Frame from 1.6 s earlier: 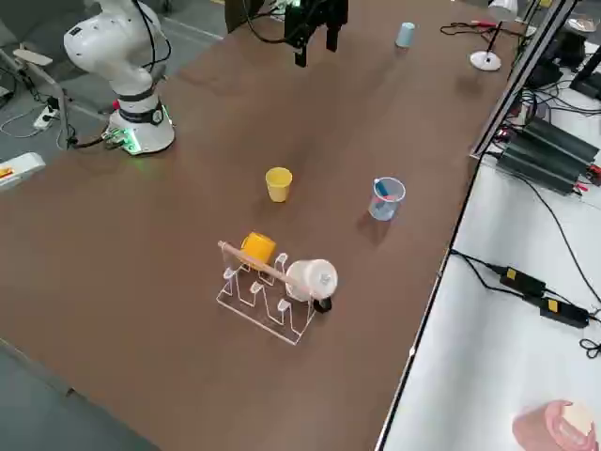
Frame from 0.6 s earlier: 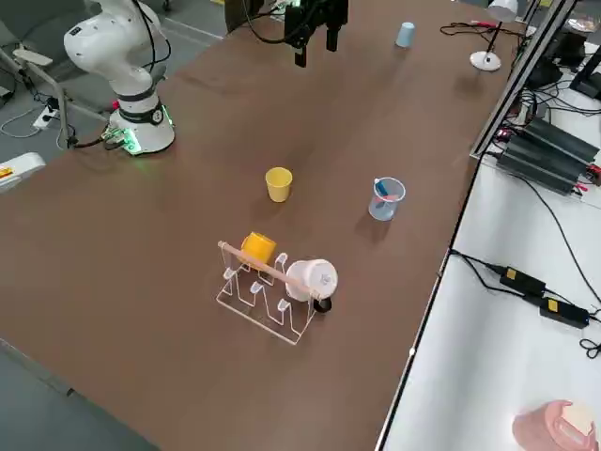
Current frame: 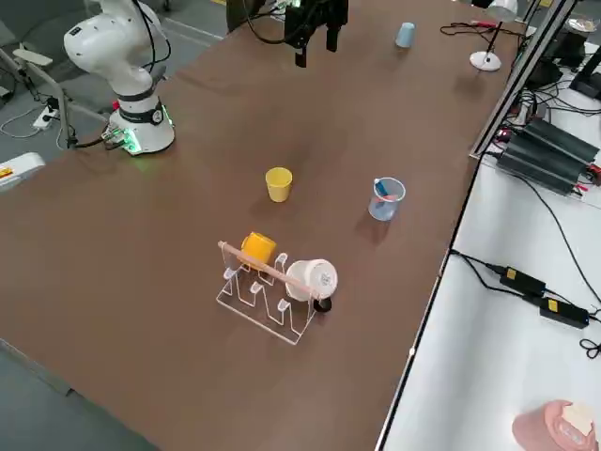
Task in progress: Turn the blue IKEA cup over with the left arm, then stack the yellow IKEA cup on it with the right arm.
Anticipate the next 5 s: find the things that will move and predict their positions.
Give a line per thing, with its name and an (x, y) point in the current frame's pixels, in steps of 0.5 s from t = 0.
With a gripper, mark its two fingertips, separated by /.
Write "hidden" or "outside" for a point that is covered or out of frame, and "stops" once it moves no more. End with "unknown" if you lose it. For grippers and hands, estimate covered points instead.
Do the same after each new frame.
right gripper: outside outside outside outside outside outside (401, 23)/(423, 30) (399, 28)/(421, 36) (397, 35)/(419, 43) stops

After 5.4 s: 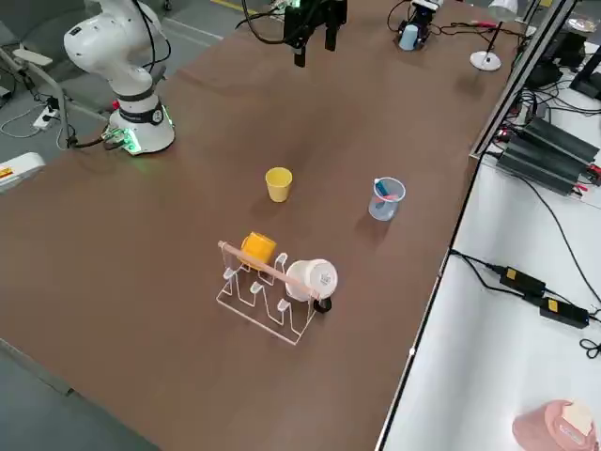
light blue plastic cup: (408, 38) (412, 35) (419, 27) (425, 19) (423, 17) (419, 16) (405, 29) (386, 50) (372, 61) (362, 65) (356, 69)
left gripper: (300, 66)/(331, 50) (300, 66)/(331, 50) (300, 66)/(330, 50) (300, 67)/(330, 51) (299, 67)/(330, 51) (299, 67)/(330, 52) (299, 68)/(330, 52) (299, 68)/(330, 52) (299, 69)/(329, 53) (296, 75)/(327, 59) (294, 86)/(323, 71)
right gripper: (398, 39)/(418, 45) (403, 37)/(422, 42) (409, 29)/(428, 33) (416, 22)/(434, 24) (413, 18)/(432, 23) (409, 15)/(428, 24) (398, 25)/(415, 37) (383, 45)/(396, 58) (372, 54)/(382, 67) (363, 59)/(372, 71) (358, 63)/(367, 74)

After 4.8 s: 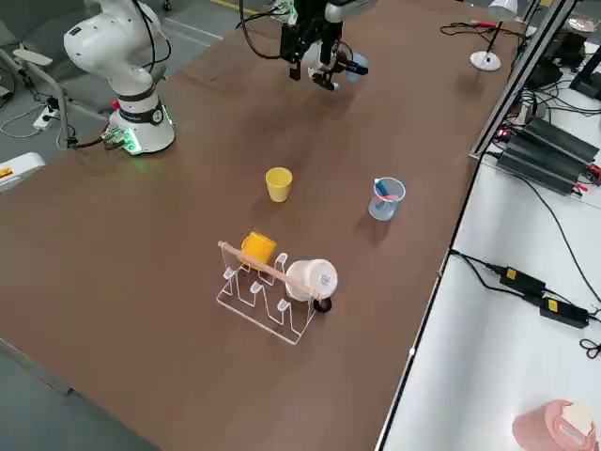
light blue plastic cup: (356, 67) (356, 72) (357, 78) (357, 81) stops
left gripper: (295, 79)/(325, 64) (292, 97)/(321, 81) (289, 116)/(317, 98) (280, 136)/(307, 117) (268, 157)/(292, 138) (255, 178)/(278, 158) (256, 183)/(278, 164) (256, 188)/(279, 171) (257, 194)/(279, 177) (257, 198)/(278, 181) (261, 197)/(276, 185)

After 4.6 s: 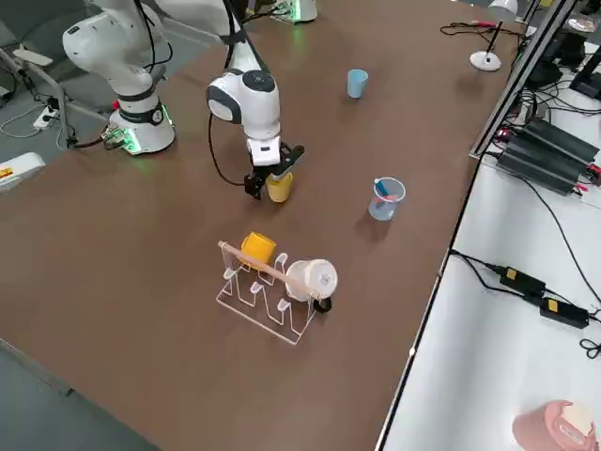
yellow plastic cup: (279, 184) (279, 185) (280, 185) (296, 167) (322, 138) (346, 109) (356, 83) (359, 65) (358, 57) stops
left gripper: (257, 199)/(278, 182) (262, 197)/(276, 185) (267, 195)/(274, 189) (285, 176)/(289, 172) (312, 147)/(316, 143) (335, 118)/(339, 115) (345, 90)/(349, 87) (349, 71)/(353, 69) (348, 64)/(352, 61) stops

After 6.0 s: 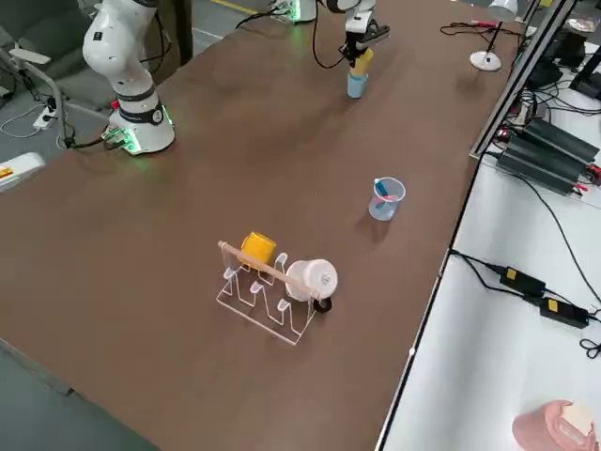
yellow plastic cup: (361, 62) (361, 64) (362, 66) (362, 68) (360, 72) (358, 76) stops
left gripper: (352, 67)/(356, 65) (353, 69)/(357, 67) (354, 71)/(357, 69) (353, 73)/(359, 70) (351, 74)/(363, 69) (348, 76)/(367, 67) (349, 90)/(370, 79) (352, 114)/(371, 98) (356, 137)/(372, 118) (340, 134)/(358, 113) (318, 123)/(341, 101)

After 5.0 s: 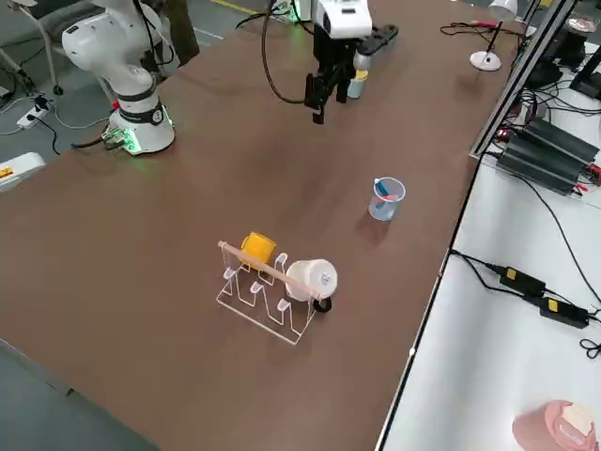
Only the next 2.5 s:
left gripper: (318, 123)/(341, 101) (297, 92)/(327, 73) (294, 88)/(325, 69) (291, 84)/(323, 66) stops

